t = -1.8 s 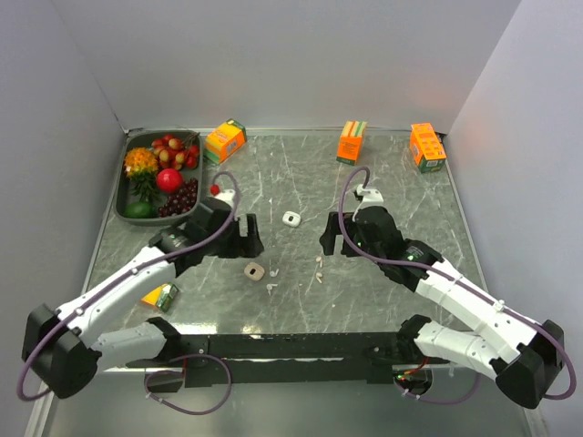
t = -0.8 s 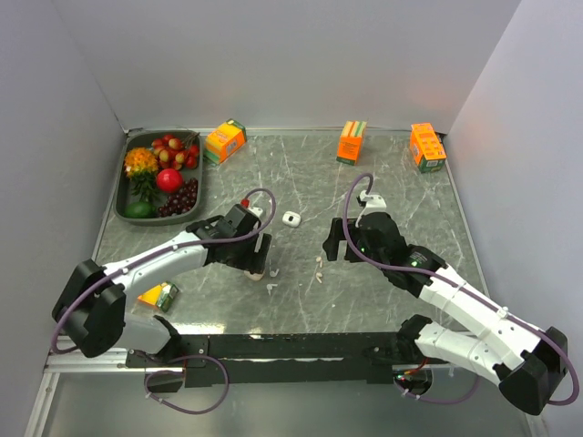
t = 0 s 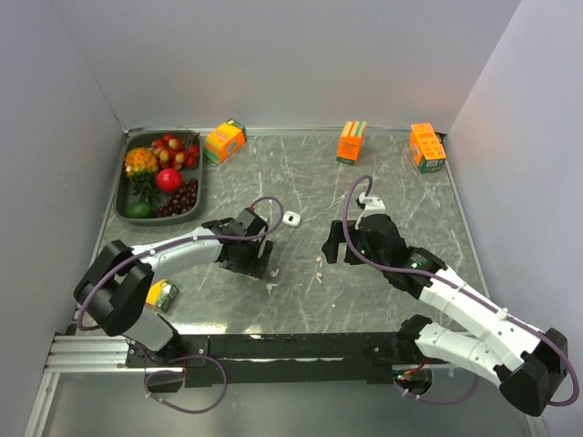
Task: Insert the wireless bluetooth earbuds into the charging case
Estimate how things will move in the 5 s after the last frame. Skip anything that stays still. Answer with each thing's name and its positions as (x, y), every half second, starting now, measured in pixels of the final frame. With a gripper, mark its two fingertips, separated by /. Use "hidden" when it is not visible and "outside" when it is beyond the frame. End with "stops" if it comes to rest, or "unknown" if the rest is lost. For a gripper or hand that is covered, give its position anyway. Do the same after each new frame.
beige charging case: (254, 270) (252, 270) (251, 270) (250, 269) (250, 269) (263, 237) (268, 244) (273, 252) stops
orange and green box: (156, 292) (156, 292) (156, 292) (156, 292) (156, 292) (153, 291) (150, 290) (147, 288) stops
robot's left gripper: (237, 270)/(261, 277) (240, 269)/(261, 276) (240, 269)/(263, 276) (240, 271)/(260, 277) (240, 272)/(256, 277) (254, 242)/(269, 247) (263, 240)/(275, 252) (270, 244)/(281, 260) (274, 251)/(283, 268) stops
robot's right gripper: (324, 247)/(352, 245) (324, 248)/(353, 246) (325, 248)/(353, 246) (325, 249)/(353, 247) (325, 250)/(353, 248) (317, 235)/(345, 231) (295, 236)/(322, 224) (277, 250)/(304, 237) (270, 254)/(296, 241) (272, 255)/(299, 242) (274, 253)/(301, 241)

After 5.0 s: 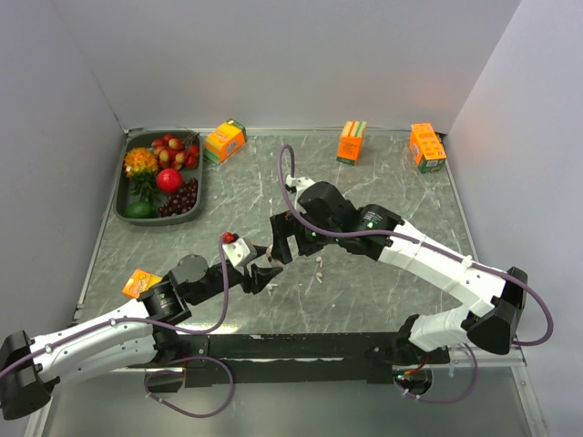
beige charging case: (274, 255) (277, 253) (276, 247) (275, 243) (276, 243) (277, 243) (278, 243) (285, 241) (302, 241) (304, 257) (294, 266)
robot's left gripper: (271, 251)/(281, 267) (270, 250)/(281, 266) (268, 245)/(280, 261) (269, 240)/(281, 255) (269, 240)/(281, 255) (269, 241)/(281, 256) (270, 241)/(282, 256) (260, 233)/(283, 258) (266, 234)/(280, 266) (284, 254)/(288, 282) (289, 259)/(290, 285)
robot's right gripper: (274, 253)/(301, 241) (282, 248)/(310, 237) (293, 244)/(319, 233) (276, 240)/(299, 235) (278, 234)/(289, 232) (280, 233)/(284, 233) (281, 238)/(284, 237) (293, 234)/(293, 234) (310, 232)/(311, 230) (308, 248)/(308, 246) (293, 258)/(294, 256)

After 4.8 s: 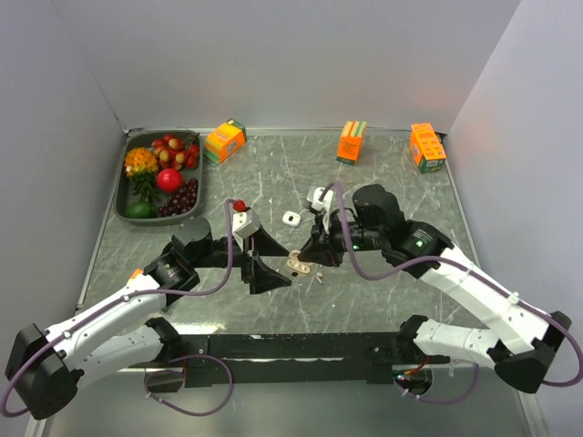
beige charging case: (298, 264) (290, 268) (289, 266) (288, 265) (288, 264) (288, 264) (288, 265) (281, 260) (270, 260) (260, 257) (256, 256)
robot's left gripper: (288, 254)/(290, 282) (287, 260)/(288, 285) (288, 260)/(289, 285) (293, 270)/(292, 286) (294, 268)/(293, 286) (294, 270)/(294, 282) (295, 273)/(294, 280) (290, 269)/(290, 276) (280, 262)/(282, 269) (265, 260)/(269, 266) (265, 260)/(268, 266)
robot's right gripper: (298, 255)/(299, 253) (290, 259)/(291, 256) (288, 258)/(289, 256) (288, 255)/(288, 253) (288, 255)/(288, 252) (288, 255)/(289, 253) (288, 257)/(289, 254) (281, 269)/(290, 239) (298, 242)/(320, 224) (320, 258)/(334, 257) (314, 256)/(328, 255)

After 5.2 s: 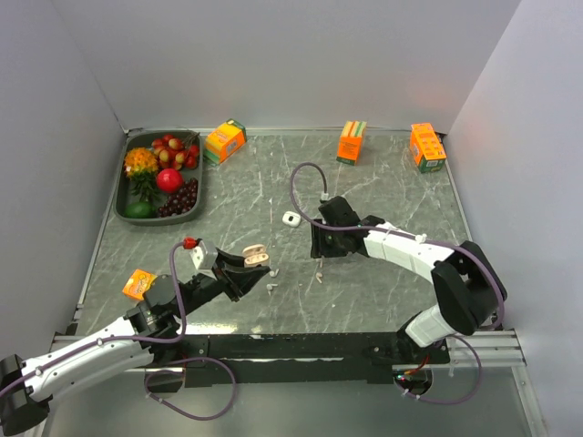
beige charging case: (256, 257) (257, 258) (257, 258) (258, 258) (259, 256) (266, 240) (273, 224) (277, 220) (280, 222) stops
beige earbud: (321, 261) (320, 263) (320, 264) (320, 263) hidden hidden (309, 184) (302, 197) (295, 212) (288, 220) (287, 219)
robot's left gripper: (265, 261)/(268, 266) (266, 262)/(269, 268) (266, 263)/(270, 268) (267, 263)/(271, 269) (267, 263)/(271, 268) (270, 253)/(275, 258) (280, 228)/(285, 232) (284, 222)/(289, 227) (288, 226)/(293, 231) stops
robot's right gripper: (312, 255)/(325, 254) (315, 260)/(326, 259) (314, 260)/(324, 259) (317, 259)/(321, 258) (320, 245)/(324, 245) (316, 207)/(321, 206) (309, 184)/(315, 182) (302, 194)/(308, 192) (292, 212)/(297, 209) (286, 220)/(291, 217) (284, 219)/(289, 216)

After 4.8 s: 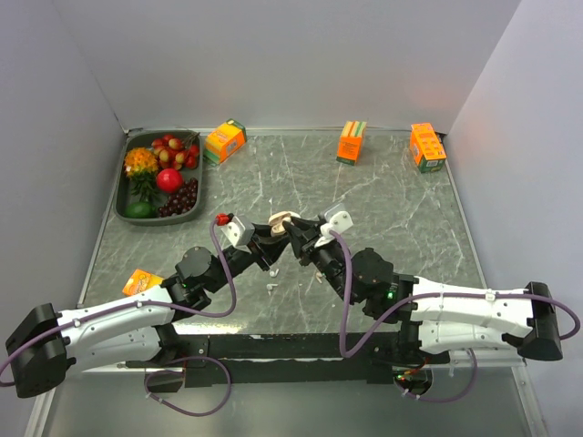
beige charging case: (282, 224) (281, 224) (282, 224) (283, 225) (282, 225) (281, 225) (280, 226) (270, 229) (254, 236) (247, 239) (247, 239)
beige earbud: (286, 220) (289, 218) (289, 218) (288, 220) (287, 222) (285, 225) (284, 227) (275, 230) (259, 237) (254, 240) (253, 240)
robot's left gripper: (289, 227)/(294, 233) (289, 227)/(294, 233) (289, 227)/(294, 233) (289, 228)/(294, 234) (289, 230)/(294, 236) (289, 232)/(294, 238) (287, 230)/(292, 236) (283, 229)/(288, 234) (261, 239)/(266, 245) stops
robot's right gripper: (284, 220)/(289, 217) (286, 218)/(292, 215) (287, 217)/(293, 215) (286, 220)/(291, 218) (288, 222)/(293, 219) (288, 226)/(293, 223) (284, 228)/(300, 219) (307, 218)/(330, 209) (310, 276)/(331, 269) (312, 283)/(327, 278) (315, 276)/(327, 272)

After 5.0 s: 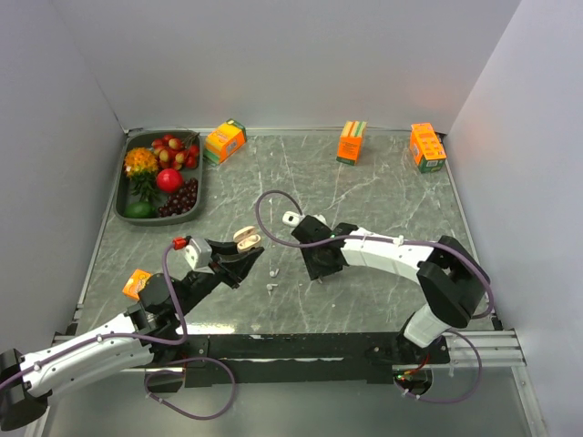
robot's right gripper: (315, 276)/(327, 272) (314, 277)/(323, 274) (315, 274)/(319, 273) (312, 271)/(320, 273) (311, 263)/(329, 262) (310, 270)/(326, 267) (311, 272)/(323, 271) (313, 271)/(322, 271) (317, 271)/(322, 271) (317, 271)/(322, 271) (318, 257)/(323, 257)

